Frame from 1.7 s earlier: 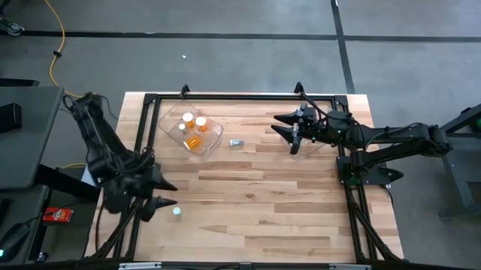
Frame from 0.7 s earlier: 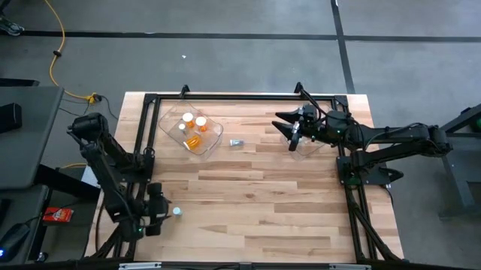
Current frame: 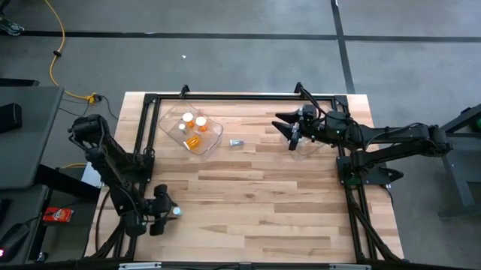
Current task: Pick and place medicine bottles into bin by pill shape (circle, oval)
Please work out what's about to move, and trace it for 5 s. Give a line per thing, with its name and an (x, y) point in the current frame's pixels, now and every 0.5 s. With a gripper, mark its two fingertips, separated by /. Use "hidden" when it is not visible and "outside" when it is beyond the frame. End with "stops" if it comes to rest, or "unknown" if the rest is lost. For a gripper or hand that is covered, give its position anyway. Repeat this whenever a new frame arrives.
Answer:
teal bottle with white cap: (177, 214) (177, 214) (177, 214) (177, 211) (193, 183) (229, 154) (240, 153) (246, 153) (251, 152) stops
robot's left gripper: (177, 207)/(176, 219) (182, 207)/(181, 218) (182, 212)/(182, 220) (179, 216)/(178, 221) (199, 182)/(198, 187) (235, 155)/(235, 160) (246, 155)/(246, 160) (253, 155)/(254, 159) (259, 154)/(259, 158) stops
robot's right gripper: (272, 121)/(275, 115) (272, 121)/(275, 114) (272, 121)/(275, 114) (272, 120)/(275, 114) (265, 132)/(267, 124) (251, 143)/(252, 135) (251, 155)/(250, 144) (251, 153)/(252, 141) (252, 155)/(253, 144) stops

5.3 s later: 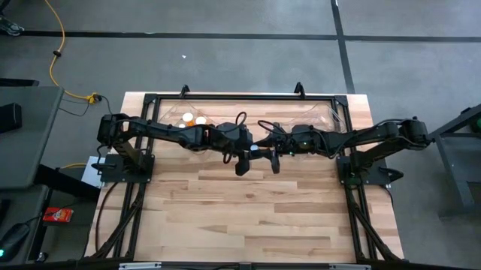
teal bottle with white cap: (254, 151) (266, 136) (293, 119) (293, 120) (295, 121) (301, 130) (305, 138) stops
robot's left gripper: (261, 151)/(261, 155) (250, 147)/(251, 156) (231, 127)/(232, 138) (208, 123)/(209, 132) (208, 124)/(209, 133) (208, 123)/(209, 133) (208, 123)/(209, 133) (208, 123)/(209, 133) (208, 124)/(209, 133) (209, 124)/(209, 133) (211, 119)/(213, 128)
robot's right gripper: (252, 151)/(252, 147) (259, 139)/(259, 135) (285, 120)/(286, 116) (286, 121)/(288, 117) (289, 122)/(291, 118) (302, 135)/(306, 133) (302, 139)/(306, 137) (301, 140)/(307, 136) (284, 125)/(288, 120) (280, 130)/(280, 122) (280, 129)/(280, 121)

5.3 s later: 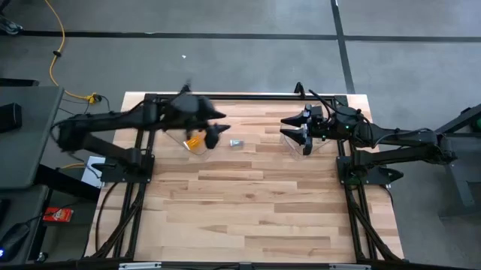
robot's left gripper: (225, 116)/(229, 126) (239, 128)/(242, 137) (238, 140)/(240, 149) (240, 137)/(241, 146) (240, 135)/(237, 144) (229, 139)/(225, 146) (231, 139)/(226, 146) (234, 141)/(228, 148) (230, 143)/(223, 149) (230, 142)/(224, 147) (231, 144)/(228, 146)

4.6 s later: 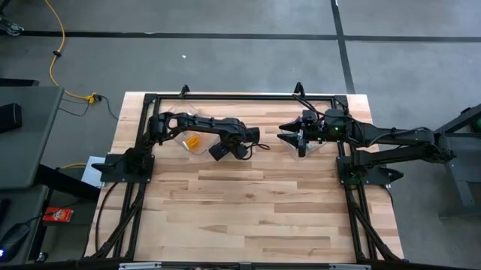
small bottle with teal cap: hidden hidden hidden hidden (219, 130) (215, 128) (211, 126) (199, 118) hidden hidden hidden
robot's left gripper: (231, 142)/(225, 147) (233, 143)/(230, 146) (244, 129)/(242, 134) (239, 109)/(239, 114) (221, 127)/(221, 132) (214, 126)/(214, 130) (213, 122)/(214, 126) (198, 113)/(201, 116) (203, 133)/(205, 136) (202, 133)/(206, 137) (202, 129)/(205, 134)

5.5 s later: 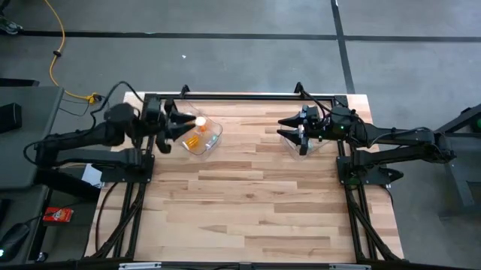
robot's left gripper: (197, 117)/(197, 123) (199, 126)/(198, 133) (193, 148)/(193, 149) (185, 154)/(185, 154) (187, 158)/(187, 158) stops
robot's right gripper: (277, 130)/(278, 122) (277, 130)/(278, 122) (277, 131)/(278, 124) (277, 127)/(278, 122) (282, 139)/(282, 137) (299, 149)/(299, 149) stops

